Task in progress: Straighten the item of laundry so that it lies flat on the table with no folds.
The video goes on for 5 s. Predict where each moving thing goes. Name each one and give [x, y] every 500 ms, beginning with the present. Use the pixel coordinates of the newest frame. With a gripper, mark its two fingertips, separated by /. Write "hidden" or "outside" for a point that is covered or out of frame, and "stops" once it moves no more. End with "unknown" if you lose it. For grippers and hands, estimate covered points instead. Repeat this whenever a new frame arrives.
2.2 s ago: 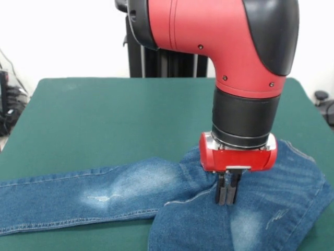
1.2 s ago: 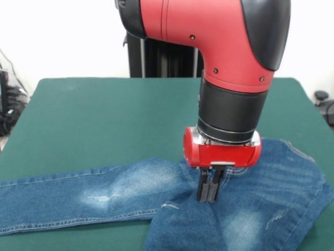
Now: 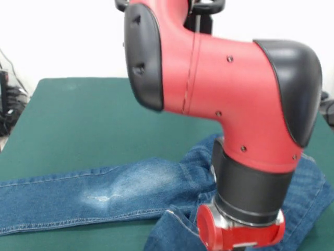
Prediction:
gripper: outside outside outside outside outside outside outside outside [169, 250]/[169, 250] [169, 238]/[169, 238] [167, 221]/[167, 221]

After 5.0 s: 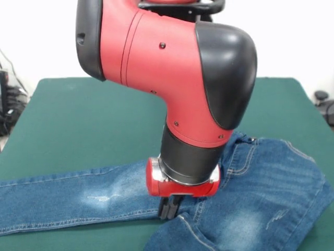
gripper: [167, 221]/[167, 221] [168, 209]/[168, 209] [174, 209]/[174, 209] [180, 209]/[180, 209] [185, 213]/[185, 213] [176, 226]/[176, 226] [173, 228]/[173, 228] [177, 226]/[177, 226] [195, 249]/[195, 249] outside outside

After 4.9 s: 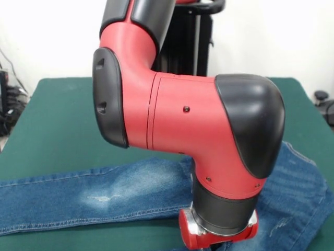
gripper: outside outside [175, 206]/[175, 206] [159, 160]/[159, 160] [158, 143]/[158, 143] [163, 159]/[163, 159] [165, 159]/[165, 159] [175, 144]/[175, 144] [193, 140]/[193, 140] [209, 143]/[209, 143] [217, 149]/[217, 149]

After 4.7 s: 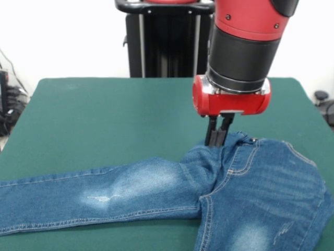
gripper: [215, 147]/[215, 147] [232, 149]/[208, 149] [233, 148]/[209, 148] [233, 147]/[209, 147] [233, 145]/[210, 145] [240, 146]/[218, 146] [262, 146]/[238, 145] [263, 147]/[240, 146] [256, 152]/[232, 150] [254, 155]/[230, 153] [252, 158]/[228, 156]

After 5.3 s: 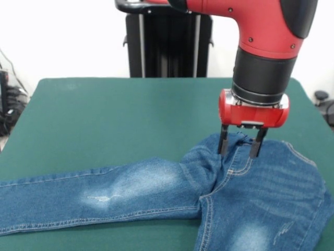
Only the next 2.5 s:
gripper: [250, 158]/[226, 156] [251, 159]/[227, 156] [253, 170]/[228, 168] [247, 181]/[224, 179] [244, 182]/[221, 180] [246, 166]/[222, 163]

